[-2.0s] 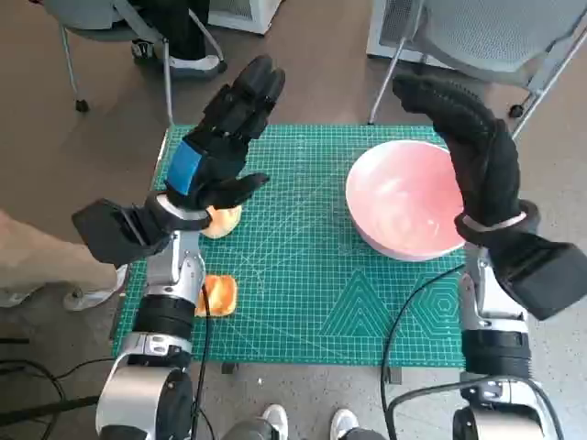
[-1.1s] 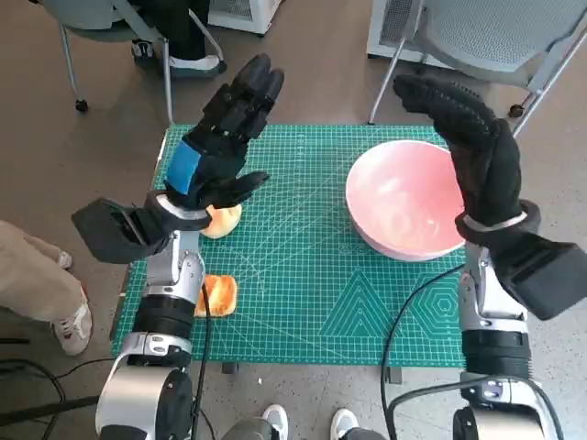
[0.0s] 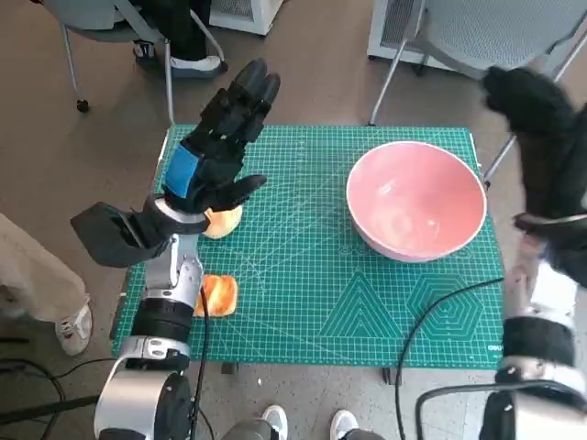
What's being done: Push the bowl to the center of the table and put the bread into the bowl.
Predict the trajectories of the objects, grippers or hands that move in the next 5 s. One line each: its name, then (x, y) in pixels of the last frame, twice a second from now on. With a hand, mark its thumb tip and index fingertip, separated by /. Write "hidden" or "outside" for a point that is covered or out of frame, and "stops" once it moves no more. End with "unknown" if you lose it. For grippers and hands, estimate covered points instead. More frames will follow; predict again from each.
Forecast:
pink bowl: (415, 201) (415, 201) (415, 201) (415, 201) (415, 201) (415, 201) (400, 202) (380, 204) (359, 208) (341, 213) (330, 217)
hand on the left: (264, 180)/(275, 76) (259, 177)/(269, 74) (254, 177)/(262, 75) (248, 177)/(255, 74) (243, 175)/(249, 73) (243, 174)/(249, 73) (244, 174)/(250, 73) (242, 175)/(249, 73) (240, 176)/(247, 74) stops
hand on the right: (584, 108)/(490, 75) (585, 99)/(536, 71) (582, 112)/(527, 97) (577, 125)/(523, 122) (566, 140)/(517, 138) (560, 144)/(512, 141) (536, 143)/(490, 141) (509, 143)/(465, 140) (480, 143)/(437, 142) (455, 143)/(414, 142) (441, 143)/(401, 143)

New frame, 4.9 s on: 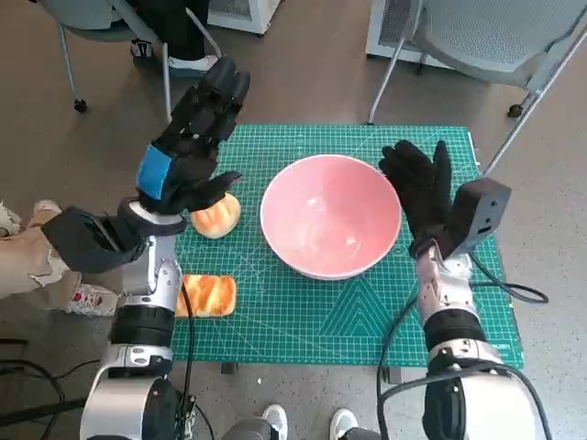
hand on the left: (238, 176)/(245, 74) (238, 176)/(244, 74) (240, 183)/(244, 78) (241, 190)/(243, 82) (237, 211)/(239, 95) (191, 281)/(211, 162) (168, 323)/(204, 215) (176, 329)/(219, 234) (186, 324)/(232, 235) (193, 323)/(237, 242) (195, 324)/(236, 248)
hand on the right: (441, 143)/(402, 143) (438, 142)/(399, 142) (442, 133)/(385, 123) (446, 123)/(370, 103) (450, 115)/(359, 88) (450, 114)/(357, 86) (449, 114)/(354, 88) (451, 118)/(356, 93) (462, 117)/(366, 91) (468, 119)/(372, 91) (471, 118)/(373, 91)

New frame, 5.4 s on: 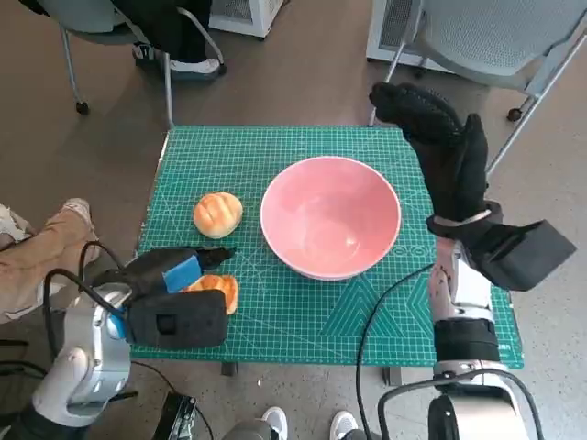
long bread loaf: (198, 295) (198, 294) (199, 293) (199, 292) (199, 293) (200, 268) (202, 236) (218, 181) (263, 165) (313, 158) (318, 167)
hand on the left: (196, 324)/(234, 252) (196, 322)/(233, 258) (196, 319)/(231, 265) (195, 316)/(230, 271) (194, 316)/(229, 274) (192, 291)/(230, 246) (194, 260)/(234, 209) (217, 211)/(253, 152) (259, 194)/(297, 137) (305, 182)/(351, 131) (312, 189)/(357, 138)
hand on the right: (473, 116)/(374, 91) (477, 115)/(376, 89) (480, 114)/(377, 88) (483, 113)/(379, 86) (483, 113)/(379, 86) (482, 113)/(379, 88) (481, 114)/(380, 89) (481, 115)/(380, 89) (487, 116)/(385, 88) (488, 119)/(387, 88) (495, 121)/(392, 89)

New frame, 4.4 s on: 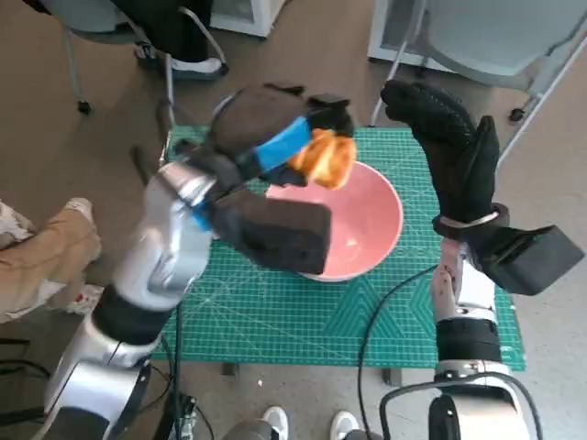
long bread loaf: (312, 156) (317, 165) (322, 174) (325, 187) (326, 207) (327, 226) stops
hand on the left: (304, 181)/(349, 130) (310, 188)/(356, 136) (317, 195)/(363, 143) (310, 200)/(357, 139) (284, 199)/(334, 120) (257, 198)/(310, 101) (216, 216)/(258, 111) (200, 231)/(227, 126) (209, 228)/(232, 139) (219, 226)/(236, 151) (218, 227)/(232, 160)
hand on the right: (487, 118)/(386, 88) (493, 121)/(391, 89) (500, 123)/(397, 90) (503, 124)/(399, 91) (502, 124)/(398, 92) (502, 124)/(396, 93) (496, 126)/(393, 96) (490, 127)/(390, 99) (496, 126)/(395, 97) (502, 124)/(400, 96) (504, 123)/(402, 96)

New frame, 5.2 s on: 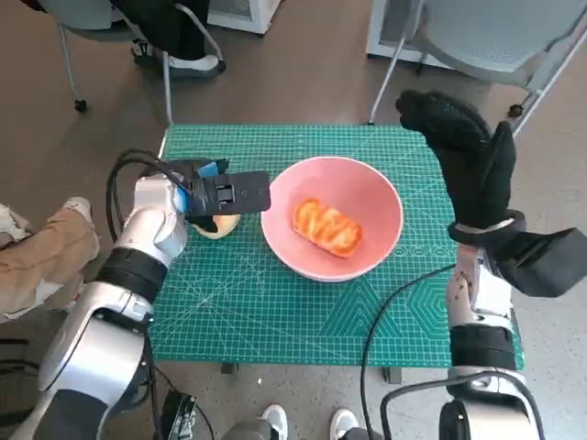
round bread bun: (216, 215) (216, 215) (216, 215) (216, 215) (216, 215) (218, 211) (217, 209) (214, 205) (210, 202) (210, 187) (215, 155)
hand on the left: (215, 229)/(227, 163) (213, 234)/(223, 171) (216, 242)/(226, 180) (220, 244)/(231, 182) (219, 246)/(232, 184) (222, 235)/(234, 173) (221, 234)/(238, 183) (218, 230)/(234, 181) (214, 227)/(230, 179) (211, 213)/(230, 164) (210, 182)/(238, 129)
hand on the right: (504, 124)/(403, 97) (504, 124)/(402, 97) (506, 124)/(405, 97) (509, 125)/(408, 97) (515, 127)/(412, 100) (521, 131)/(417, 103) (527, 132)/(423, 102) (522, 131)/(419, 102) (516, 129)/(414, 102) (510, 128)/(410, 101) (504, 126)/(404, 101)

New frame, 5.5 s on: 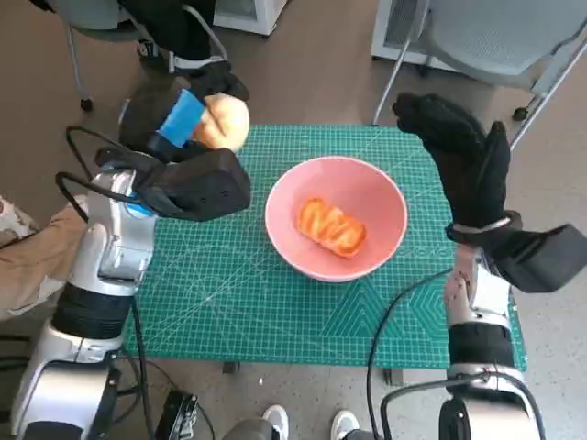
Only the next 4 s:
round bread bun: (220, 123) (254, 144) (287, 166) (310, 189) (316, 214) (323, 239) (326, 249) stops
hand on the left: (209, 152)/(245, 94) (240, 171)/(281, 119) (271, 190)/(316, 144) (292, 198)/(334, 145) (299, 192)/(325, 112) (305, 185)/(316, 78) (287, 173)/(281, 63) (271, 167)/(260, 63) (266, 168)/(261, 65)
hand on the right: (498, 124)/(399, 100) (500, 124)/(401, 100) (503, 125)/(403, 99) (504, 125)/(403, 98) (504, 125)/(401, 97) (503, 124)/(400, 96) (494, 123)/(389, 93) (482, 124)/(377, 94) (472, 127)/(369, 98)

